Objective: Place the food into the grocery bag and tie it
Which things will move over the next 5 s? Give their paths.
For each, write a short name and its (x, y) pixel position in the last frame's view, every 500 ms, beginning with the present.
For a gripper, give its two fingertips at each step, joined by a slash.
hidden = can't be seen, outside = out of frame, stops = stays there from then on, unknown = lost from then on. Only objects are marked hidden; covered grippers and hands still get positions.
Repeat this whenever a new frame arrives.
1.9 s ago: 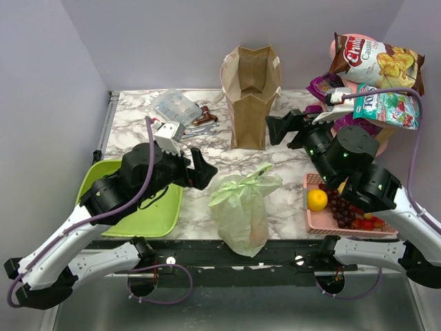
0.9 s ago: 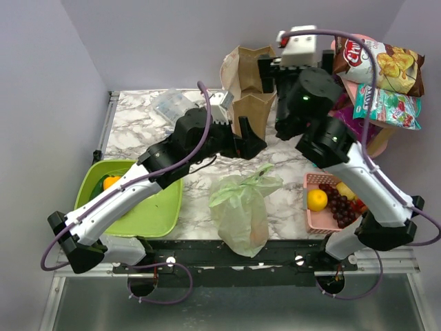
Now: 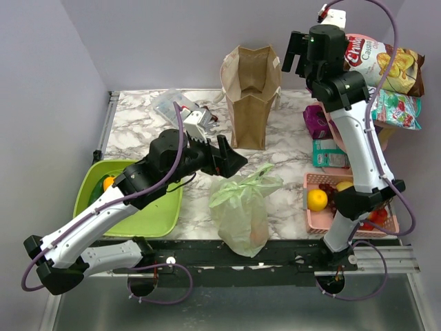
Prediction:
brown and white cassava chips bag: (378, 64) (378, 64) (378, 64) (378, 64) (377, 63) (353, 51) (313, 50) (287, 61) (273, 51) (261, 44) (253, 54)
robot's left gripper: (224, 152)/(246, 159) (224, 155)/(246, 161) (223, 157)/(244, 163) (221, 159)/(243, 166) (221, 159)/(243, 166) (203, 156)/(226, 162) (188, 164)/(211, 169) (170, 177)/(194, 181) (153, 190)/(176, 195) (149, 190)/(172, 195) (149, 190)/(172, 194)
robot's right gripper: (292, 58)/(323, 63) (316, 59)/(348, 69) (324, 60)/(353, 71) (333, 63)/(348, 69) (337, 66)/(337, 66) (319, 58)/(320, 58) (308, 36)/(308, 36) (292, 28)/(292, 28) (279, 16)/(279, 16) (263, 14)/(263, 14) (252, 26)/(252, 26)

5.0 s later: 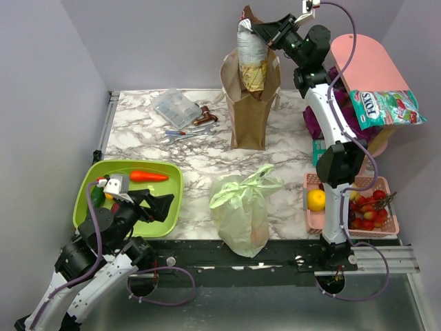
brown and white cassava chips bag: (253, 54) (257, 61) (246, 81) stops
teal Fox's candy bag: (387, 108) (387, 108) (387, 108) (387, 108) (387, 108) (387, 108) (387, 108) (387, 108) (387, 108) (385, 105) (377, 100)
robot's right gripper: (252, 26)/(252, 26) (253, 28)/(265, 33) (274, 9)/(288, 13) (289, 7)/(305, 10) (318, 26)/(342, 33) (369, 62)/(394, 80) (388, 91)/(412, 114) (379, 95)/(406, 117) (376, 100)/(401, 119) (380, 104)/(390, 111) (378, 102)/(379, 102)

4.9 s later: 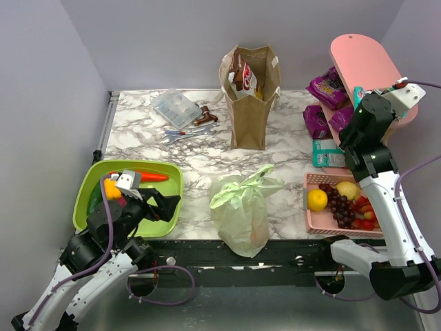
teal Fox's candy bag: (380, 101) (361, 96) (341, 91) (316, 93) (295, 80) (274, 67) (259, 58) (255, 47) (258, 65) (263, 92) (264, 95)
robot's right gripper: (380, 103)/(380, 103) (369, 98)/(370, 98) (344, 92)/(344, 92) (324, 93)/(324, 93) (302, 86)/(303, 86) (280, 69)/(281, 69) (262, 58)/(262, 58) (261, 47)/(261, 48) (257, 40)/(255, 59) (256, 38)/(255, 57) (256, 44)/(262, 60)

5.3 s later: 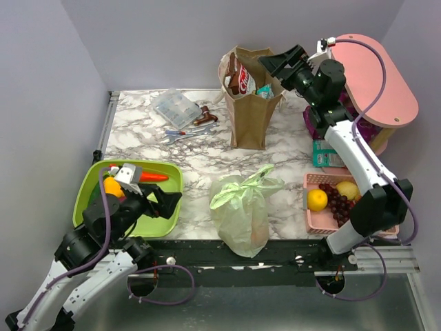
knotted light green plastic bag: (243, 210) (243, 210) (243, 210) (243, 210) (243, 210) (244, 210) (247, 198) (251, 162) (252, 112) (260, 70) (274, 46)
robot's left gripper: (157, 185)/(180, 192) (175, 166)/(198, 181) (213, 165)/(233, 187) (233, 173)/(250, 195) (242, 186)/(249, 196) (243, 193)/(244, 193) (243, 173)/(243, 173) (245, 139)/(245, 139) (240, 78)/(241, 78) (250, 12)/(251, 12) outside
robot's right gripper: (260, 59)/(272, 70) (272, 100)/(289, 105) (293, 110)/(315, 115) (292, 115)/(315, 120) (291, 118)/(314, 123) (291, 121)/(313, 126) (293, 120)/(316, 125) (298, 119)/(322, 126) (300, 120)/(323, 128) (298, 126)/(320, 134) (293, 136)/(314, 144)

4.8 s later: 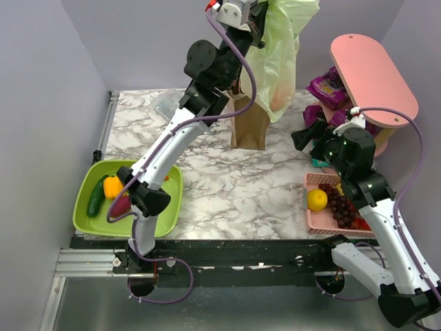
brown and white cassava chips bag: (241, 82) (241, 82) hidden hidden hidden (239, 82) (239, 82) hidden hidden (227, 86) (227, 86)
knotted light green plastic bag: (276, 48) (271, 43) (261, 53) (285, 65) (285, 64) (287, 63) (288, 57) (261, 70) (254, 81) (251, 84) (250, 84)
brown paper grocery bag: (252, 97) (252, 97) (252, 97) (252, 97) (252, 97) (252, 97) (252, 97) (249, 99) (245, 104) stops
robot's left gripper: outside outside (245, 6)/(248, 6) (241, 39)/(264, 43) (249, 51)/(259, 55) (277, 91)/(282, 94) (260, 79)/(267, 80) (240, 92)/(246, 93) (240, 91)/(246, 93) (214, 90)/(237, 99) (173, 134)/(199, 140)
robot's right gripper: (294, 133)/(316, 141) (291, 141)/(311, 149) (286, 154)/(306, 162) (285, 157)/(304, 165) (287, 151)/(307, 159) (287, 152)/(306, 161) (286, 153)/(305, 162) (285, 155)/(304, 164) (283, 145)/(302, 154) (277, 109)/(294, 116) (274, 105)/(291, 111)

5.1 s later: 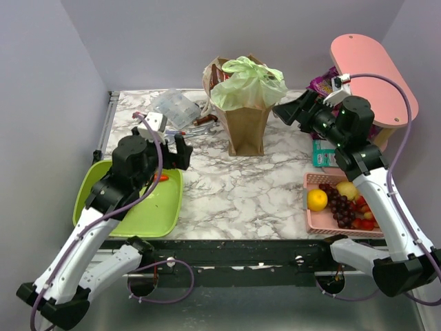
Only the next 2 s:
robot's left gripper: (164, 141)/(191, 146) (132, 164)/(162, 166) (125, 172)/(154, 170) (122, 170)/(151, 167) (120, 170)/(149, 166)
robot's right gripper: (275, 107)/(292, 113) (279, 130)/(296, 135) (283, 151)/(299, 156) (292, 174)/(306, 179) (290, 176)/(305, 183)

